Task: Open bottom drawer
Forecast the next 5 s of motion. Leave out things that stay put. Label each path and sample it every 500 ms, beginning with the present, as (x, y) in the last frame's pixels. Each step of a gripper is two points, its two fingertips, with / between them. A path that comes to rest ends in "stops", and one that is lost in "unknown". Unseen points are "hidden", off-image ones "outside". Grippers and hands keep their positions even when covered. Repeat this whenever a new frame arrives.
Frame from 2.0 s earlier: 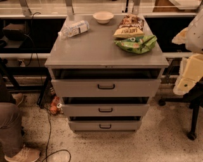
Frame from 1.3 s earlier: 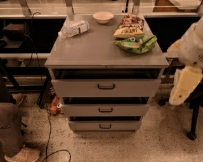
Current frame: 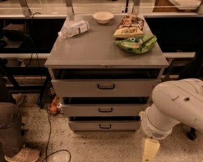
robot gripper with yellow fingers: (140, 114)/(146, 161) (139, 116)/(144, 161) (136, 121)/(139, 161) (131, 126)/(133, 160) (125, 123)/(124, 156) (123, 125)/(123, 157) (123, 125)/(125, 156) (125, 125)/(126, 154) (126, 124)/(127, 153) (123, 125)/(125, 153) (120, 125)/(123, 152)

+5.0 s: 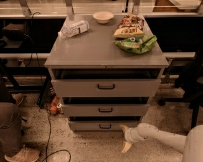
robot gripper with yellow fingers: (120, 125)/(123, 152) (118, 122)/(122, 148) (117, 118)/(122, 142) (119, 117)/(122, 140) (122, 116)/(123, 137) (124, 118)/(124, 133) (126, 120)/(126, 129) (127, 121)/(126, 131) (127, 122)/(127, 131) stops

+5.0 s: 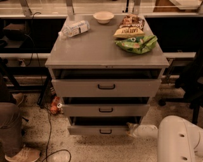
grey drawer with black handle: (105, 126) (105, 126) (105, 126) (105, 126) (105, 126) (105, 126) (105, 126) (105, 127) (105, 128) (105, 130) (105, 132)
robot gripper with yellow fingers: (127, 123)/(127, 133) (127, 123)/(127, 133) (127, 123)/(127, 133) (128, 123)/(128, 138) (129, 119)/(129, 144) (128, 119)/(129, 143) (128, 119)/(129, 143) (128, 122)/(129, 139) (129, 126)/(128, 136) (130, 130)/(129, 140) (131, 134)/(130, 143)

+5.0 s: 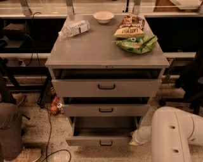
robot gripper with yellow fingers: (131, 134)/(130, 143) (131, 136)/(130, 146) (132, 137)/(131, 148) (132, 139)/(131, 150) (132, 140)/(131, 150) (132, 140)/(131, 151) (133, 140)/(131, 152) (134, 138)/(132, 161) (133, 137)/(133, 161) (130, 139)/(133, 161) (127, 141)/(131, 161)

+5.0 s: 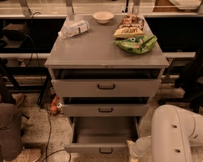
grey drawer with black handle: (105, 135) (105, 136) (105, 136) (105, 137) (105, 137) (105, 138) stops
robot gripper with yellow fingers: (127, 141)/(131, 161) (127, 142)/(128, 161) (126, 143)/(127, 157) (126, 143)/(126, 156) (126, 144)/(126, 156) (126, 146)/(126, 156) (125, 148)/(126, 158) (125, 148)/(126, 158) (125, 148)/(126, 159) (125, 149)/(127, 160) (126, 145)/(130, 161)

